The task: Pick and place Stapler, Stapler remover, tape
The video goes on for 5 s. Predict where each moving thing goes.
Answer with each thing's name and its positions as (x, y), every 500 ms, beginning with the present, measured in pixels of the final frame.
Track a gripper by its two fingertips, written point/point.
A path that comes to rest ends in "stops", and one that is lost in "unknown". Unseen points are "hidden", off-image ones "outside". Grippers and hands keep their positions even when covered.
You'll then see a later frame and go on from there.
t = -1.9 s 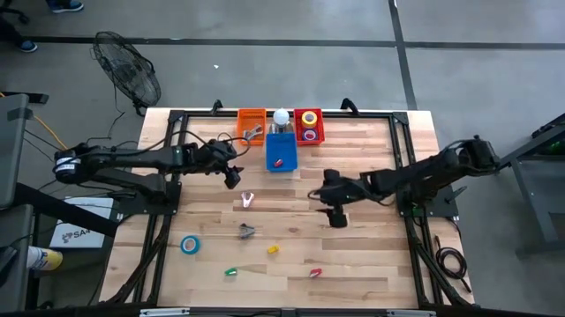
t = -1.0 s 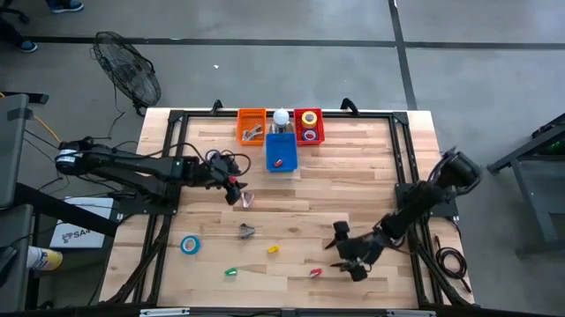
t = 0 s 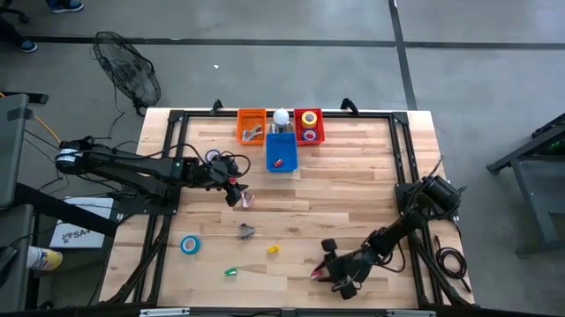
small pink stapler: (316, 274) (311, 263) (303, 228) (296, 186) (289, 160) (287, 155) stops
robot's left gripper: (242, 174)/(248, 186) (242, 174)/(248, 186) (239, 168)/(246, 180) (233, 161)/(241, 172) (221, 157)/(231, 167) (212, 149)/(224, 158) (209, 143)/(220, 150) (211, 153)/(220, 162) (211, 154)/(220, 163) stops
robot's right gripper: (319, 280)/(316, 271) (315, 274)/(315, 271) (303, 229)/(303, 227) (297, 185)/(297, 182) (288, 163)/(289, 160) (289, 157)/(289, 151) (288, 154)/(288, 142) (294, 155)/(295, 143) (295, 155)/(295, 143) stops

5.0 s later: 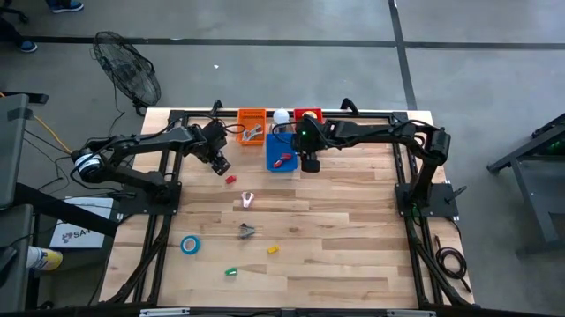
robot's left gripper: (214, 156)/(223, 164) (213, 158)/(221, 166) (215, 162)/(219, 166) (214, 164)/(218, 168) (214, 168)/(218, 172) (223, 164)/(224, 165) (250, 164)/(250, 166) (260, 165)/(260, 167) stops
robot's right gripper: (299, 155)/(299, 143) (299, 155)/(300, 143) (299, 155)/(300, 143) (300, 155)/(300, 143) (302, 156)/(302, 144) (293, 162)/(291, 150) (276, 160)/(274, 148) (270, 163)/(269, 149) (269, 160)/(268, 146) stops

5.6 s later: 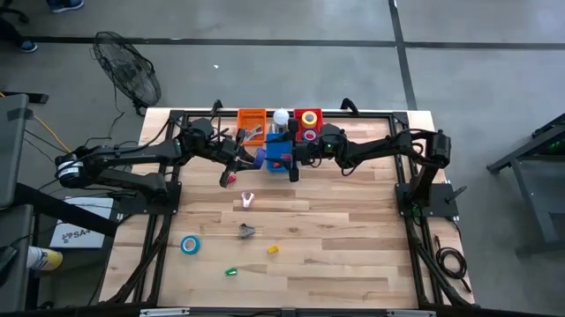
purple tape roll: (260, 158) (260, 158) (260, 157) (260, 156) (261, 153) (272, 139) (298, 118) (309, 118) hidden hidden hidden
robot's left gripper: (261, 165)/(261, 167) (261, 164)/(261, 166) (261, 164)/(261, 166) (261, 163)/(261, 165) (263, 159)/(260, 169) (257, 138)/(260, 149) (251, 136)/(255, 147) (250, 138)/(254, 148) stops
robot's right gripper: (265, 158)/(265, 143) (265, 156)/(265, 141) (262, 153)/(262, 139) (262, 149)/(262, 146) (262, 147)/(262, 145) (271, 137)/(271, 135) (303, 116)/(304, 115) (315, 116)/(315, 115) (314, 123)/(315, 122) (315, 129)/(315, 128) (313, 130)/(315, 126)

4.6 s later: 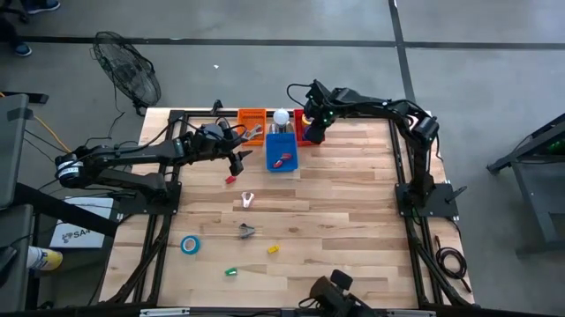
blue tape roll: (190, 245) (190, 245) (190, 245) (190, 245) (190, 245) (190, 245) (190, 245) hidden hidden (243, 216) (264, 195)
robot's left gripper: (248, 141)/(252, 151) (248, 141)/(252, 151) (235, 150)/(239, 159) (220, 172)/(225, 179) (210, 196)/(216, 203) (197, 223)/(201, 231) (190, 232)/(192, 242) (189, 231)/(192, 241) (202, 237)/(203, 239) (242, 205)/(243, 207) (268, 181)/(269, 183)
robot's right gripper: (314, 129)/(315, 128) (313, 131)/(316, 126) (316, 129)/(320, 123) (324, 137)/(326, 131) (331, 137)/(334, 132) (330, 158)/(332, 151) (326, 164)/(327, 157) (325, 169)/(325, 162) (324, 175)/(324, 167) (316, 184)/(315, 177) (302, 196)/(299, 186)

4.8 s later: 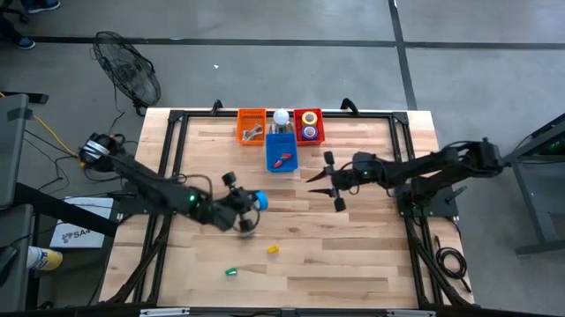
blue tape roll: (260, 201) (270, 187) (275, 181) (277, 183) (278, 184) (285, 167) (294, 144) (302, 121) stops
robot's left gripper: (260, 191)/(261, 193) (274, 174)/(275, 177) (275, 171)/(275, 173) (277, 171)/(278, 173) (279, 172)/(279, 174) (271, 162)/(277, 176) (252, 153)/(259, 167) (244, 152)/(251, 166) (231, 151)/(239, 164) stops
robot's right gripper: (308, 191)/(306, 183) (289, 195)/(286, 180) (278, 199)/(274, 186) (278, 199)/(274, 190) (277, 197)/(276, 194) (280, 182)/(280, 180) (305, 138)/(305, 137) (302, 125)/(302, 124) (297, 124)/(297, 123) stops

